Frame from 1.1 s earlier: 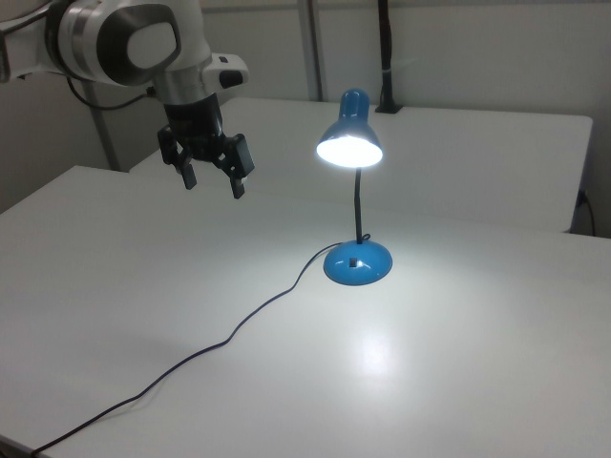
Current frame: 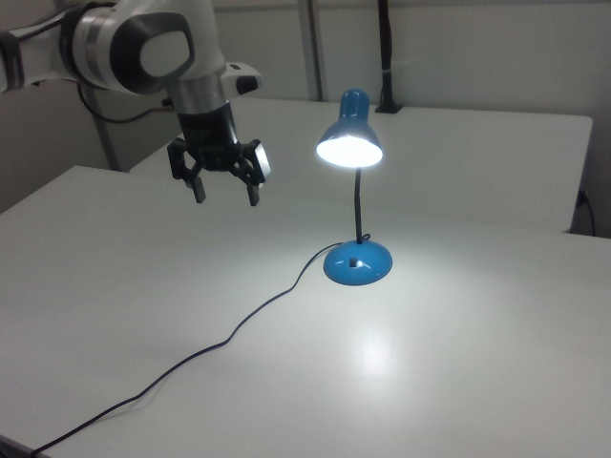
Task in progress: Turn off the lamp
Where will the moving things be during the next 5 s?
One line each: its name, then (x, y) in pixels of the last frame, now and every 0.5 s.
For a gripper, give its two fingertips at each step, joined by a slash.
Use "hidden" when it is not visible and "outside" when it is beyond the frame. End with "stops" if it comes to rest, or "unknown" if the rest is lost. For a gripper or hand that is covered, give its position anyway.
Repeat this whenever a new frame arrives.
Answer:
gripper: (254, 203)/(205, 200) (330, 233)/(294, 236) (349, 255)/(349, 255) (361, 267)/(361, 267) (359, 267)/(359, 267) (355, 262)/(355, 262) (352, 261)/(352, 261) (354, 262)/(353, 262) (355, 264)/(355, 264) (355, 270)/(355, 270) (356, 293)/(356, 293)

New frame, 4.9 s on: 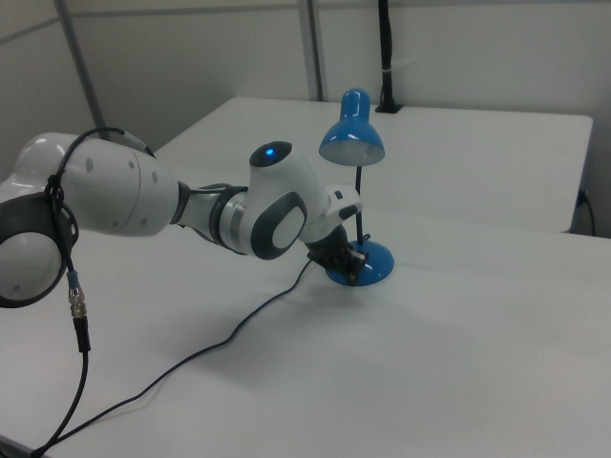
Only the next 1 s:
gripper: (356, 282)/(355, 282) (331, 283)/(326, 282) (276, 225)/(238, 218)

